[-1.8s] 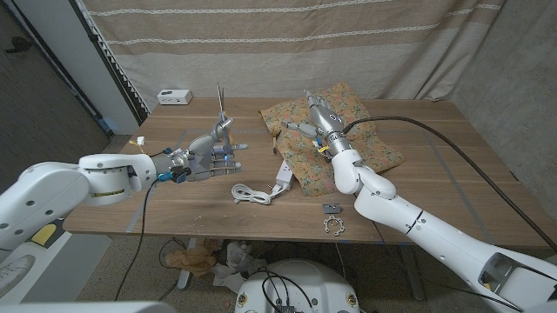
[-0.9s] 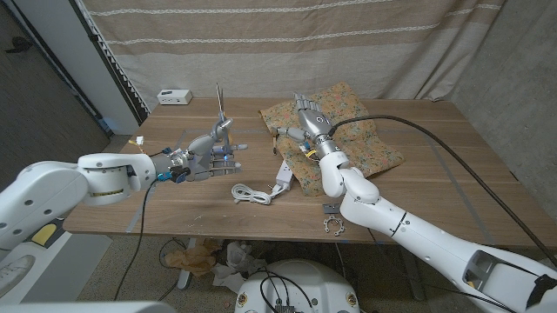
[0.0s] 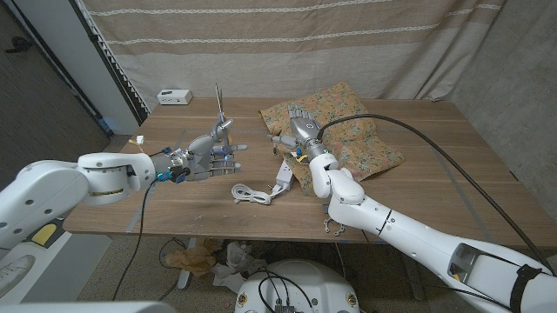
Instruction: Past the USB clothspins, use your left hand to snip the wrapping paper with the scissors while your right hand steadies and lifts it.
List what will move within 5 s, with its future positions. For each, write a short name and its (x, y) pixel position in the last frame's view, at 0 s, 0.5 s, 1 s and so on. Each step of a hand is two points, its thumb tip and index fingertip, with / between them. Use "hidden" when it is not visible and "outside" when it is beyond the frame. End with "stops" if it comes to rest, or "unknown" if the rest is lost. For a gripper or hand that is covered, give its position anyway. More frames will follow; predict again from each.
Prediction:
right robot hand: (269, 137)/(289, 106) (269, 142)/(287, 111) (267, 144)/(283, 114) (266, 146)/(281, 117) (268, 148)/(279, 119) (270, 150)/(277, 121) (273, 152)/(276, 123) (277, 151)/(275, 123) (280, 151)/(275, 123) (283, 150)/(277, 123) (285, 148)/(280, 123)

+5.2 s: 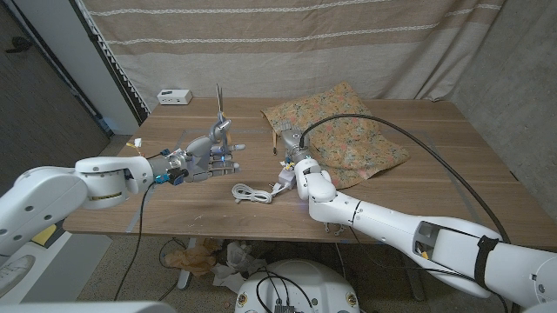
floral wrapping paper: (336, 136) (332, 133) (333, 130) (335, 127) (338, 125) (342, 123) stops
small grey bracket plate: hidden hidden hidden (333, 210) (335, 210) (339, 210) (341, 210) (342, 210) stops
right robot hand: (286, 148)/(281, 123) (290, 144)/(283, 127) (296, 137)/(290, 122) (302, 129)/(296, 117) (307, 125)/(302, 116) (311, 123)/(308, 116) (314, 122)/(312, 115) (316, 122)/(314, 113) (318, 121)/(316, 111) (321, 122)/(314, 116) (319, 120)/(312, 116)

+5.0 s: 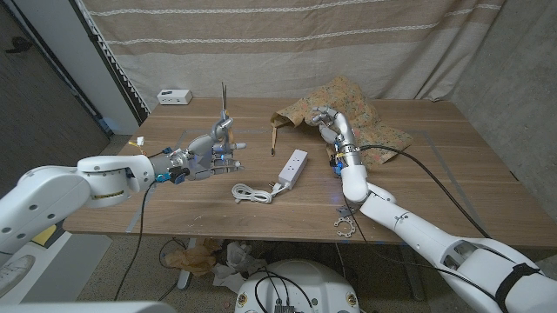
floral wrapping paper: (345, 120) (348, 118) (351, 116) (351, 116) (350, 116) (346, 116) (341, 114) (334, 109) (326, 106) (323, 105) (319, 104)
yellow and grey scissors: (226, 123) (226, 122) (228, 122) (232, 122) (235, 123) (238, 123) (243, 126) (247, 130) (250, 131) (252, 131) (255, 130)
left robot hand: (231, 120)/(245, 145) (230, 120)/(246, 145) (232, 119)/(247, 144) (236, 119)/(251, 144) (238, 120)/(254, 144) (240, 120)/(256, 145) (244, 123)/(260, 147) (247, 125)/(264, 150) (250, 125)/(267, 150) (252, 125)/(269, 150) (254, 123)/(271, 150)
right robot hand: (319, 120)/(312, 116) (328, 114)/(321, 111) (339, 109)/(332, 104) (344, 103)/(338, 98) (346, 99)/(339, 95) (342, 97)/(336, 93) (341, 92)/(337, 86) (334, 88)/(328, 82) (326, 85)/(320, 79) (323, 83)/(319, 77) (320, 83)/(316, 77)

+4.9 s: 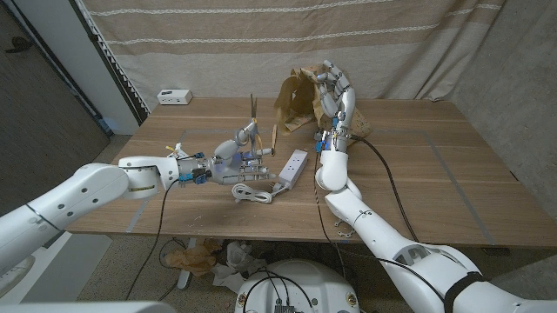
yellow and grey scissors: (254, 130) (258, 127) (261, 124) (263, 123) stops
left robot hand: (253, 123)/(271, 150) (255, 119)/(273, 146) (257, 116)/(276, 142) stops
right robot hand: (321, 83)/(317, 77) (317, 83)/(313, 76) (315, 83)/(312, 77) (313, 84)/(310, 78) (312, 85)/(309, 78) (314, 83)/(310, 76) (313, 84)/(309, 76) (311, 85)/(307, 78) stops

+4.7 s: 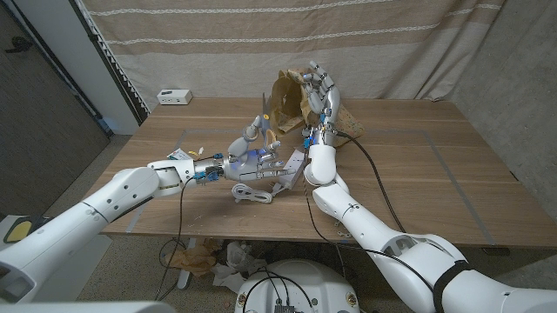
robot's right hand: (304, 78) (303, 78) (303, 78) (305, 79) (302, 79) (303, 78) (305, 72) (302, 71) stops

